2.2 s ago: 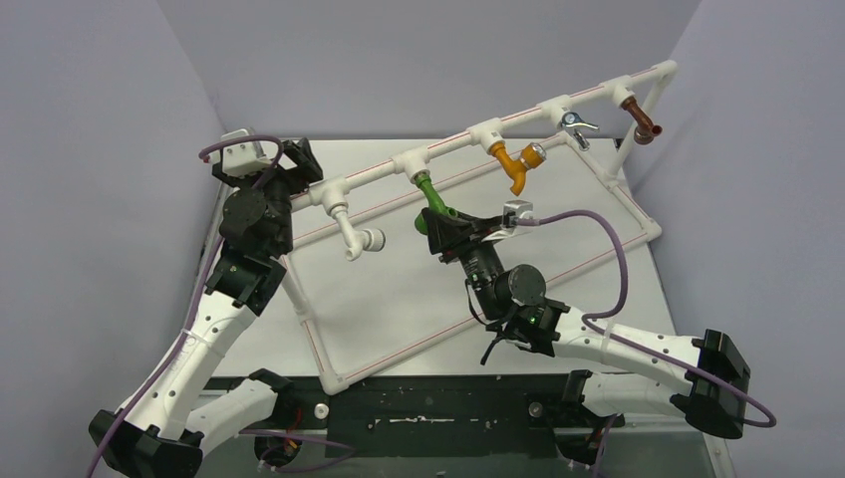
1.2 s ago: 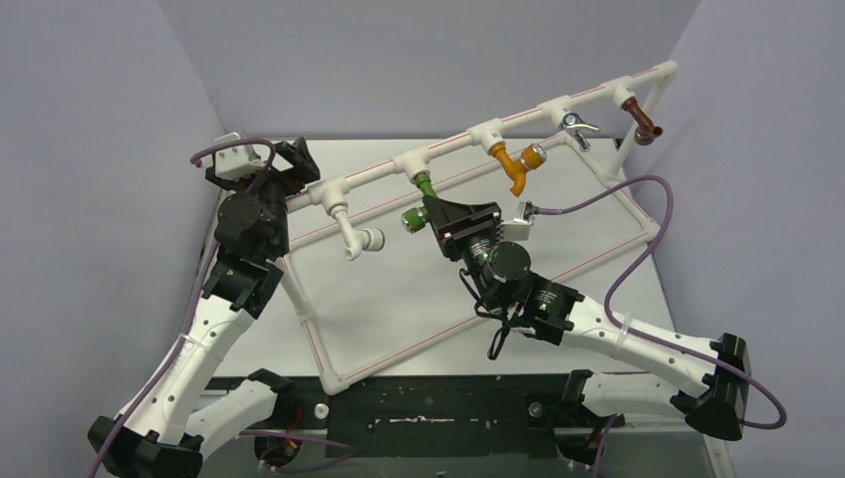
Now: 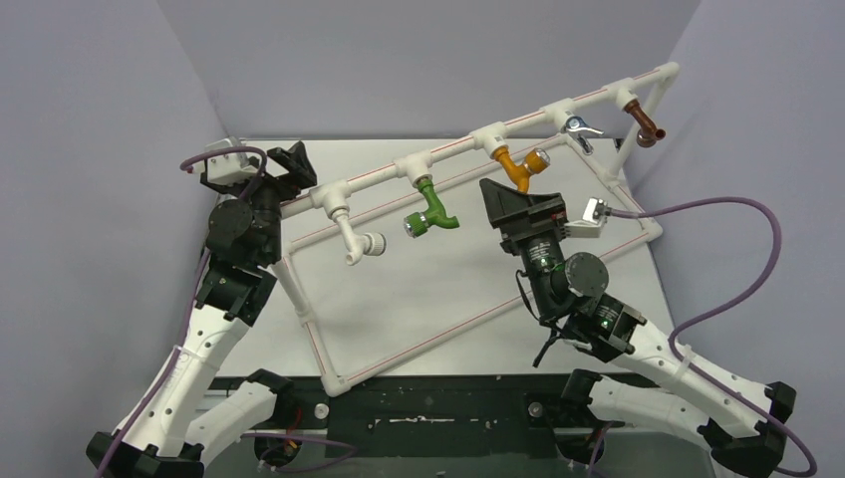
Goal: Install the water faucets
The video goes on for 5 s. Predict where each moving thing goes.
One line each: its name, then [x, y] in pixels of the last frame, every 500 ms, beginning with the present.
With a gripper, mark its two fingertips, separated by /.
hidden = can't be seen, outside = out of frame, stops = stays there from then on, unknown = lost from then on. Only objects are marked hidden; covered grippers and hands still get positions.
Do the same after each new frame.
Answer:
robot's left gripper: [257, 159]/[300, 146] [254, 160]/[297, 146] [240, 156]/[288, 144] [217, 181]/[271, 192] [255, 186]/[304, 206] [253, 186]/[301, 206] stops
robot's right gripper: [483, 180]/[496, 202] [481, 211]/[524, 195] [479, 229]/[526, 193] [467, 244]/[504, 196] [460, 243]/[480, 198] [439, 241]/[432, 215] [433, 228]/[423, 208] [435, 208]/[433, 196] [430, 209]/[429, 197] stops

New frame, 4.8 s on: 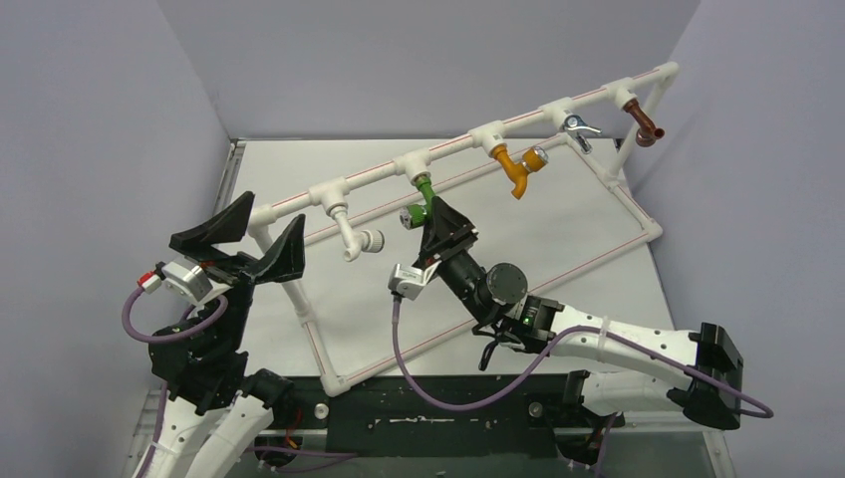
green faucet: [428, 205] [431, 199] [436, 194] stops
robot's right gripper: [427, 206]/[432, 198] [426, 200]/[438, 192] [429, 194]/[442, 191] [432, 187]/[439, 191] [432, 185]/[433, 194] [434, 186]/[432, 196] [437, 189]/[442, 215] [458, 200]/[478, 210] [463, 213]/[507, 183] [460, 236]/[486, 186] [455, 232]/[459, 191]

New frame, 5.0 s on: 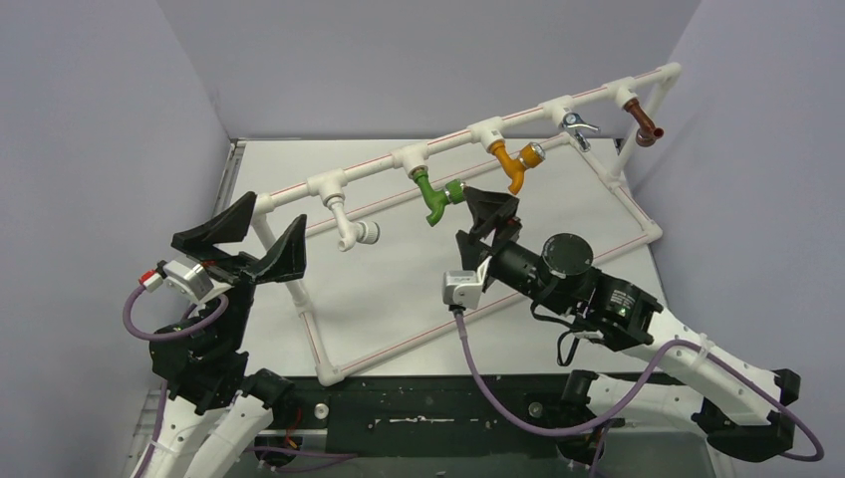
robot's right gripper: [456, 232]/[462, 190] [438, 225]/[430, 199] [436, 204]/[434, 183] [430, 201]/[429, 189] [428, 197]/[431, 190] [424, 196]/[436, 189] [427, 190]/[441, 186] [428, 189]/[437, 191] [427, 183]/[430, 191] [428, 183]/[429, 193] [452, 164]/[457, 189]

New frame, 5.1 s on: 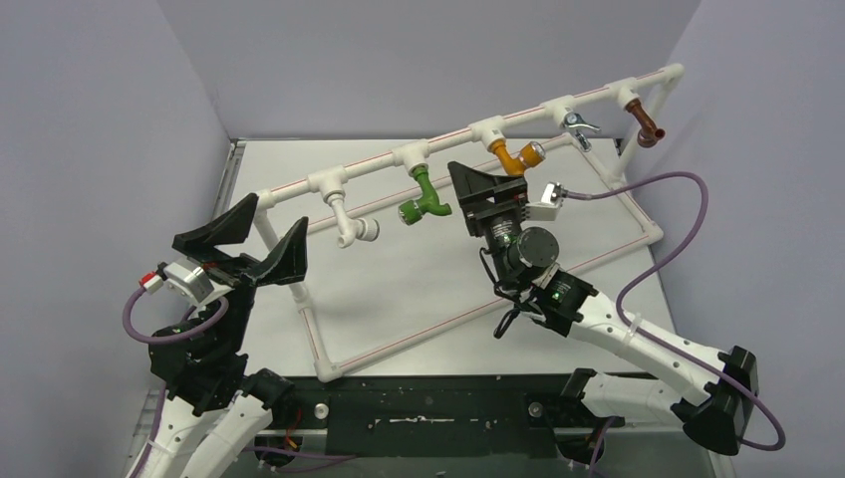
green faucet: [425, 199] [425, 199] [425, 199] [425, 199] [425, 199] [425, 199] [424, 198] [424, 196] [427, 192] [435, 187] [438, 189]
robot's right gripper: [451, 164]/[459, 187] [430, 184]/[466, 176] [432, 217]/[462, 167] [440, 231]/[447, 184] [429, 217]/[418, 187] [426, 207]/[418, 188] [421, 203]/[419, 196] [420, 203]/[424, 194] [425, 198]/[438, 191] [433, 186]/[443, 186] [438, 184]/[441, 191]

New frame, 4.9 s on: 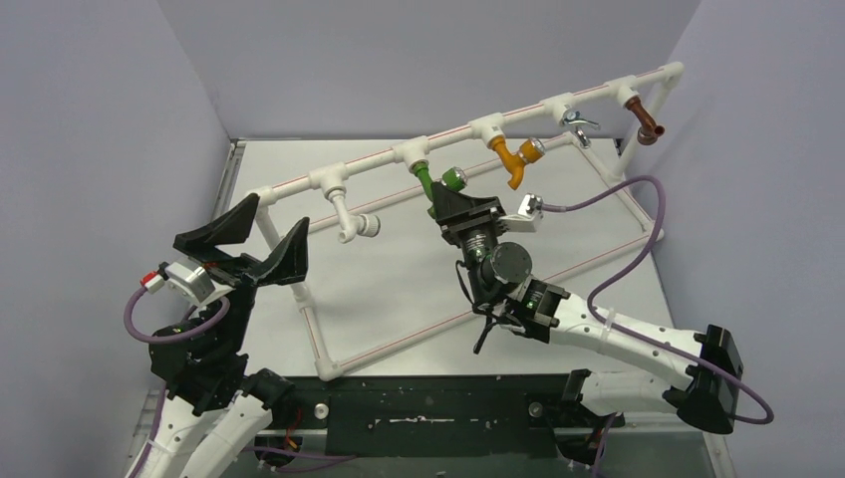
robot's right gripper: [437, 184]/[442, 189] [439, 184]/[441, 192] [439, 184]/[449, 205] [460, 184]/[477, 201] [447, 193]/[485, 178] [445, 213]/[470, 168] [448, 222]/[446, 186] [439, 213]/[429, 191] [436, 202]/[432, 185] [434, 199]/[432, 185] [432, 191]/[432, 184]

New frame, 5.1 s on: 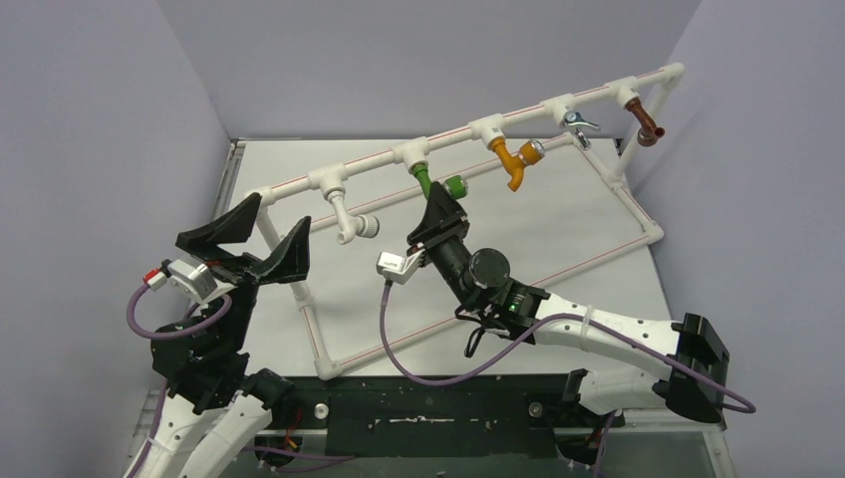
robot's right gripper: [432, 190]/[432, 183] [428, 192]/[436, 184] [424, 190]/[436, 186] [433, 191]/[442, 193] [433, 186]/[437, 193] [429, 182]/[431, 190] [444, 162]/[450, 186] [443, 166]/[463, 180] [425, 180]/[466, 153] [437, 229]/[456, 179] [436, 229]/[434, 193]

